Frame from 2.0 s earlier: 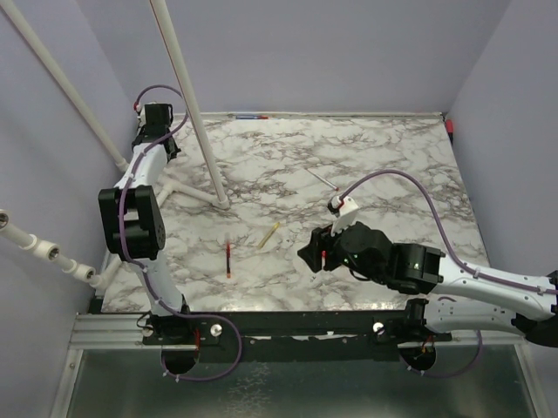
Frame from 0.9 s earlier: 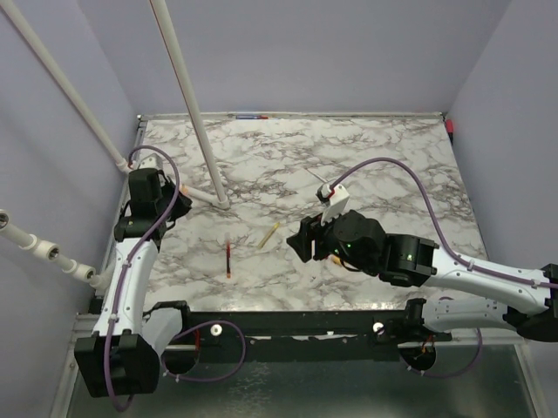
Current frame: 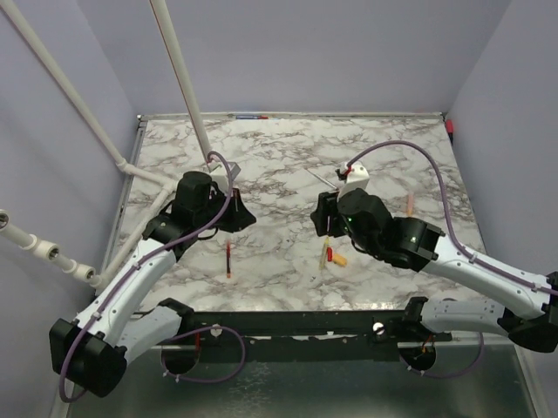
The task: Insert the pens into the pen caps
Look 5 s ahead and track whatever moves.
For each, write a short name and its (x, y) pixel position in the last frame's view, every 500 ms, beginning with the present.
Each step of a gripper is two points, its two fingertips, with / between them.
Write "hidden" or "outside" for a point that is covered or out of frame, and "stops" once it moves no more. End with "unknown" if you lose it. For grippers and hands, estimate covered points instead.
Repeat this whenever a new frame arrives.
orange highlighter pen: (411, 206) hidden hidden (417, 207) (417, 207) (417, 207) (405, 205) (405, 205) (392, 203) (369, 197) (326, 216)
robot's left gripper: (256, 219)/(256, 219) (284, 224)/(285, 224) (276, 224)/(283, 227) (266, 218)/(278, 225) (265, 218)/(278, 225) (264, 217)/(277, 224) (264, 217)/(277, 224) (264, 217)/(277, 224) (263, 217)/(276, 224) (264, 220)/(278, 227) (274, 228)/(287, 235)
robot's right gripper: (313, 213)/(332, 209) (365, 198)/(387, 202) (398, 199)/(420, 208) (403, 205)/(426, 215) (407, 206)/(426, 214) (409, 204)/(421, 209) (401, 207)/(410, 210) (401, 209)/(407, 212) (391, 210)/(392, 210) (369, 197)/(372, 196) (333, 227)/(335, 225)

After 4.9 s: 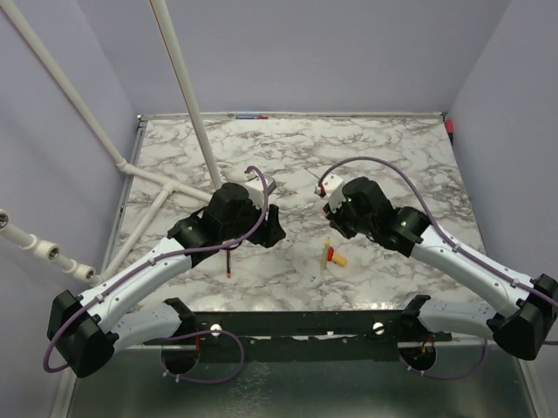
orange highlighter pen: (328, 212) (317, 234) (305, 253) (293, 259) (283, 258) (276, 253) (269, 248) (266, 232) (262, 216) (255, 212) (252, 212)
robot's left gripper: (273, 227)/(286, 234) (284, 242)/(294, 248) (290, 258)/(297, 264) (287, 271)/(293, 276) (285, 276)/(290, 280) (286, 279)/(288, 281) (286, 278)/(286, 278) (279, 262)/(280, 263) (265, 228)/(266, 229) (258, 224)/(259, 224) (256, 223)/(257, 224)
robot's right gripper: (334, 221)/(336, 219) (328, 239)/(328, 235) (313, 250)/(312, 247) (300, 260)/(298, 257) (289, 260)/(286, 257) (289, 266)/(286, 263) (290, 266)/(284, 258) (304, 246)/(308, 217) (318, 238)/(341, 219) (327, 250)/(349, 241) (330, 263)/(347, 257)

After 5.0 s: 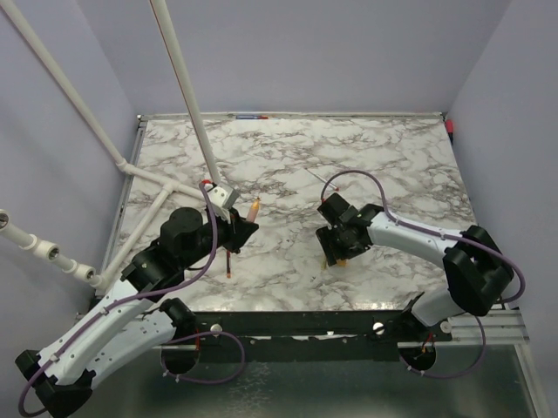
orange pen cap: (339, 259) (339, 259) (339, 259) (330, 243) (303, 215) (278, 196) (258, 184) (248, 189) (248, 191) (248, 195) (248, 199)
robot's right gripper: (330, 263)/(347, 257) (330, 259)/(344, 254) (336, 257)/(340, 255) (331, 239)/(335, 238) (299, 206)/(303, 205) (279, 182)/(283, 181) (258, 171)/(262, 170) (248, 177)/(253, 176) (247, 178)/(252, 177) (246, 185)/(251, 183) (247, 187)/(252, 186)

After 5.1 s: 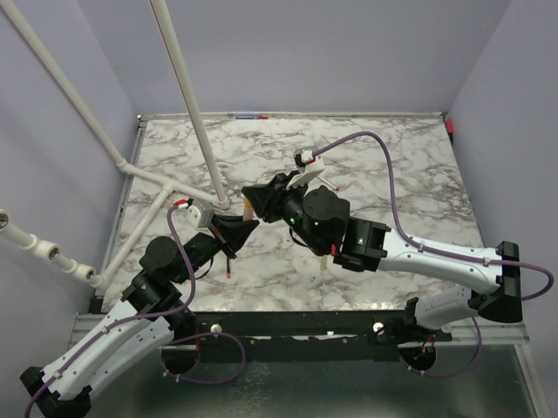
orange highlighter pen: (248, 211) (247, 211) (247, 211) (247, 210) (257, 220) (266, 231) (269, 238) (270, 238) (271, 238) (276, 238) (282, 238)
orange pen cap: (248, 199) (247, 199) (247, 201) (248, 194) (260, 207) (269, 218) (273, 224) (272, 224) (273, 225) (280, 225) (289, 225)
robot's left gripper: (257, 218)/(257, 218) (256, 218)/(257, 219) (255, 217)/(256, 218) (256, 217)/(256, 217) (265, 226)/(266, 227) (277, 243)/(277, 244) (279, 248)/(279, 249) (279, 248)/(279, 249) (279, 249)/(279, 250) (285, 247)/(285, 248) (290, 246)/(290, 247)
robot's right gripper: (247, 188)/(251, 187) (246, 189)/(250, 188) (242, 192)/(250, 190) (246, 206)/(267, 198) (265, 222)/(284, 204) (275, 227)/(282, 202) (267, 231)/(268, 213) (264, 228)/(264, 223) (265, 228)/(265, 225) (270, 229)/(270, 225) (277, 230)/(276, 225)

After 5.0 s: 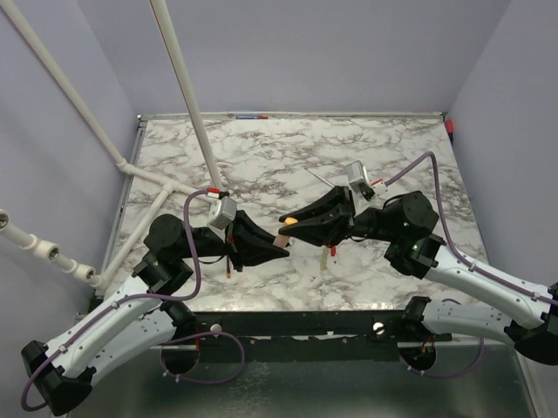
orange highlighter pen: (282, 238) (282, 234) (280, 236) (276, 239) (274, 239) (275, 236) (270, 230) hidden hidden hidden hidden
orange pen cap: (289, 225) (289, 222) (286, 223) (280, 225) (277, 225) (279, 222) (267, 217) (252, 221) (242, 223) hidden hidden
robot's left gripper: (290, 246)/(290, 248) (289, 244)/(289, 246) (288, 245)/(288, 246) (284, 250)/(284, 251) (283, 249)/(283, 250) (282, 247)/(282, 248) (270, 238)/(271, 238) (254, 244)/(255, 244) (245, 253)/(246, 252) (241, 261)/(242, 261) (239, 261)/(244, 260)
robot's right gripper: (277, 230)/(276, 225) (275, 228)/(275, 223) (275, 226)/(275, 222) (268, 230)/(268, 226) (266, 229)/(268, 220) (279, 207)/(289, 191) (308, 201)/(327, 194) (316, 222)/(335, 215) (315, 228)/(334, 221) (312, 231)/(331, 224) (311, 232)/(330, 224)

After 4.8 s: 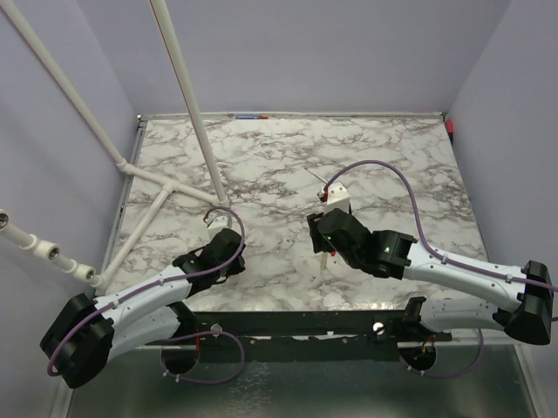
thin yellow pen: (325, 253) (325, 253) (325, 253) (325, 253) (325, 253) (325, 253) (325, 253) (321, 246) (310, 238) (294, 235) (281, 239)
robot's left gripper: (239, 261)/(243, 260) (239, 255)/(246, 253) (239, 231)/(248, 230) (234, 217)/(247, 218) (232, 219)/(246, 221) (231, 219)/(246, 221) (232, 219)/(246, 222) (235, 220)/(249, 223) (256, 231)/(269, 236) (277, 240)/(288, 247) (286, 239)/(292, 247)
robot's right gripper: (311, 232)/(330, 225) (310, 229)/(330, 222) (316, 230)/(337, 224) (317, 242)/(334, 240) (323, 246)/(333, 247) (323, 246)/(330, 247) (324, 245)/(328, 246) (325, 243)/(325, 243) (309, 228)/(309, 228) (291, 225)/(291, 225) (275, 232)/(275, 232)

